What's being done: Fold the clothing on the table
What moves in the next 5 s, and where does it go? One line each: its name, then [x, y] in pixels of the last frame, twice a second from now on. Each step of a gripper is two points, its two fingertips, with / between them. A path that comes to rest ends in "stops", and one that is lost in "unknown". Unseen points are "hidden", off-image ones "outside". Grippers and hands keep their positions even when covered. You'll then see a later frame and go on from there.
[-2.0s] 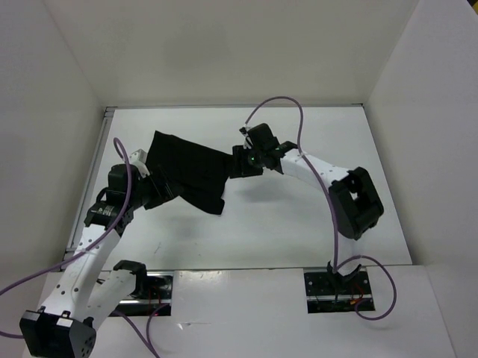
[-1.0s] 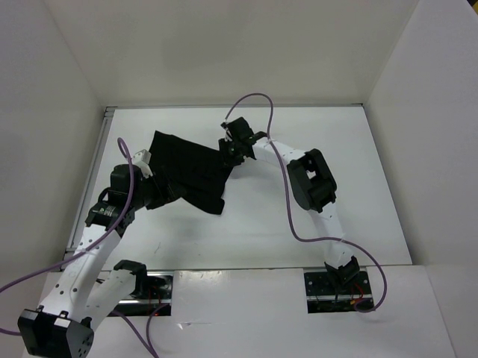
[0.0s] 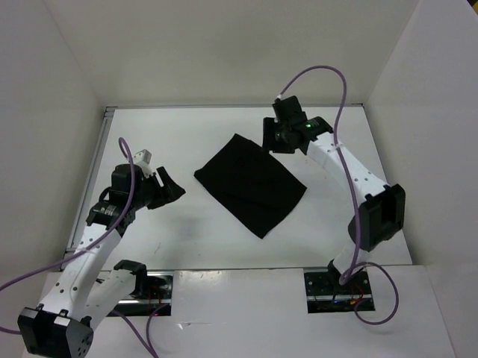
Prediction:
black skirt: [251, 184] [251, 184] [251, 184] [251, 184] [246, 185] [238, 191] [225, 202] [225, 202] [225, 202] [225, 200] [223, 197]
robot's left gripper: [170, 195]/[184, 190] [177, 191]/[186, 185] [195, 189]/[203, 183] [202, 185]/[207, 181] [203, 181]/[203, 181] [193, 176]/[193, 176] [194, 164]/[194, 164] [194, 167]/[194, 167] [195, 168]/[195, 168] [190, 167]/[190, 167] [188, 163]/[190, 161]
robot's right gripper: [262, 150]/[276, 151] [242, 152]/[254, 150] [258, 161]/[258, 161] [259, 156]/[260, 156] [264, 165]/[265, 165] [277, 187]/[277, 187] [264, 222]/[269, 221] [258, 168]/[264, 167] [253, 161]/[258, 161] [257, 159]/[257, 159] [267, 154]/[275, 155]

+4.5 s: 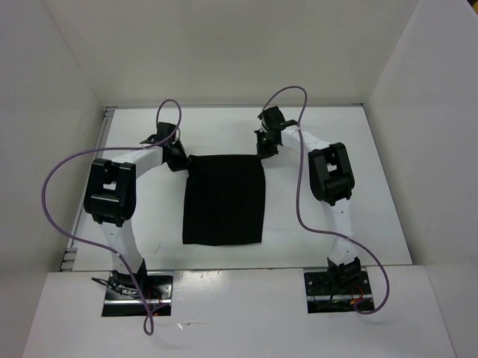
black skirt: [225, 200] [223, 197] [223, 195] [223, 195] [223, 195] [225, 195] [231, 176] [230, 82] [226, 178] [230, 145] [235, 111]
robot's left gripper: [189, 167]/[189, 167] [187, 163]/[191, 161] [186, 159]/[196, 153] [179, 158]/[189, 153] [190, 162]/[190, 162] [193, 162]/[193, 162] [199, 145]/[199, 145] [187, 87]/[187, 87] [191, 156]/[191, 156] [192, 160]/[192, 160] [183, 91]/[183, 91]
robot's right gripper: [259, 159]/[259, 159] [267, 154]/[277, 155] [264, 141]/[275, 142] [256, 154]/[266, 154] [253, 154]/[263, 154] [250, 157]/[255, 158] [253, 129]/[253, 129] [273, 66]/[273, 66] [272, 179]/[272, 179] [267, 156]/[267, 156] [279, 85]/[279, 85]

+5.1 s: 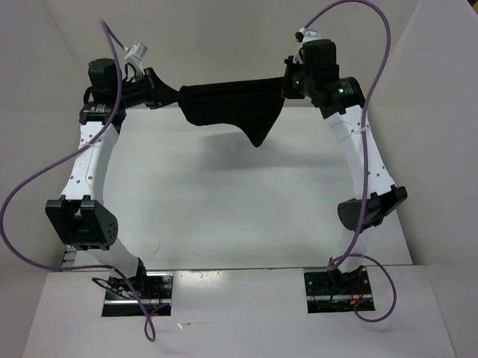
black skirt: [236, 104] [229, 188] [229, 201] [227, 203] [228, 203] stops
robot's left gripper: [184, 96]/[184, 96] [191, 183]/[191, 183] [186, 196]/[186, 196] [185, 202]/[185, 202] [186, 198]/[186, 198] [181, 171]/[187, 167] [177, 186]/[184, 181] [182, 166]/[182, 166] [186, 176]/[186, 176] [185, 181]/[185, 181] [184, 176]/[184, 176]
robot's right gripper: [282, 88]/[282, 88] [279, 194]/[279, 194] [273, 195]/[273, 195] [266, 185]/[266, 185] [263, 180]/[263, 180] [266, 146]/[273, 147] [266, 172]/[273, 172] [256, 181]/[261, 181] stops

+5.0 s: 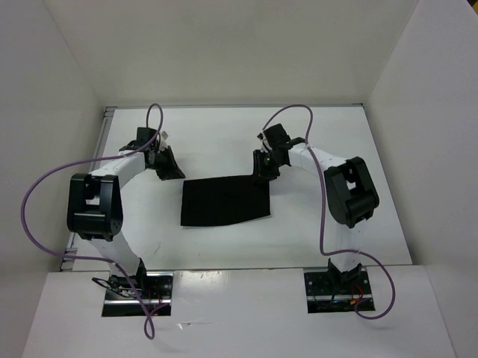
robot's left gripper: [184, 176]/[184, 176] [186, 185]/[186, 185] [187, 184]/[187, 184] [187, 184]/[187, 184] [188, 184]/[188, 184] [189, 184]/[189, 184] [190, 183]/[190, 183] [191, 177]/[198, 173] [199, 186]/[206, 183] [193, 173]/[201, 170] [193, 179]/[200, 177]
robot's right gripper: [252, 182]/[258, 182] [250, 178]/[257, 178] [252, 180]/[259, 180] [257, 179]/[257, 179] [261, 175]/[261, 175] [264, 174]/[264, 174] [264, 172]/[272, 172] [256, 156]/[263, 156] [255, 190]/[262, 190] stops

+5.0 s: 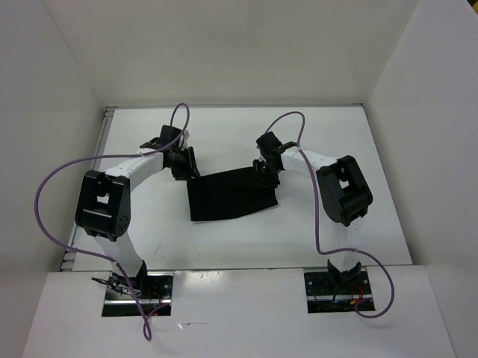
robot's left gripper: [193, 179]/[200, 177] [197, 186]/[201, 185] [192, 184]/[198, 183] [200, 184]/[200, 184] [199, 180]/[199, 180] [193, 173]/[193, 173] [179, 164]/[191, 162] [212, 177]/[212, 177] [230, 192]/[230, 192] [230, 208]/[230, 208] [235, 218]/[235, 218]
robot's right gripper: [255, 192]/[262, 193] [255, 192]/[262, 192] [255, 192]/[262, 192] [255, 192]/[262, 192] [255, 192]/[262, 192] [254, 193]/[261, 193] [256, 181]/[270, 181] [272, 183]/[285, 185] [271, 191]/[280, 193] [270, 192]/[270, 192] [270, 192]/[270, 192]

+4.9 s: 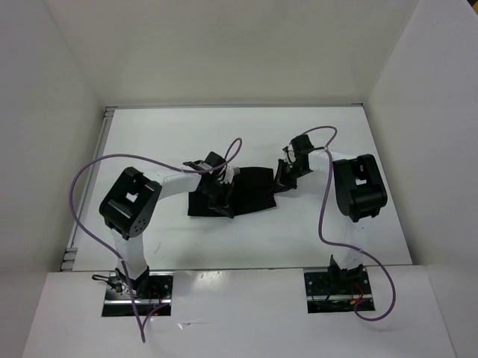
black skirt: [232, 192] [232, 191] [234, 189] [233, 190] [228, 190] [224, 191] [220, 191] [220, 192] [218, 193] [217, 193] [214, 193]
robot's left gripper: [233, 217]/[233, 217] [245, 216]/[245, 216] [235, 215]/[235, 215] [233, 213]/[233, 213] [239, 213]/[239, 213] [240, 211]/[240, 211] [198, 171]/[199, 171] [184, 198]/[184, 198] [194, 200]/[194, 200] stops
robot's right gripper: [270, 192]/[270, 192] [267, 187]/[267, 187] [265, 181]/[265, 181] [265, 180]/[265, 180] [256, 177]/[256, 177] [244, 174]/[244, 174] [243, 173]/[243, 173] [243, 174]/[243, 174] [231, 184]/[231, 184] [215, 182]/[215, 182] [203, 185]/[203, 185]

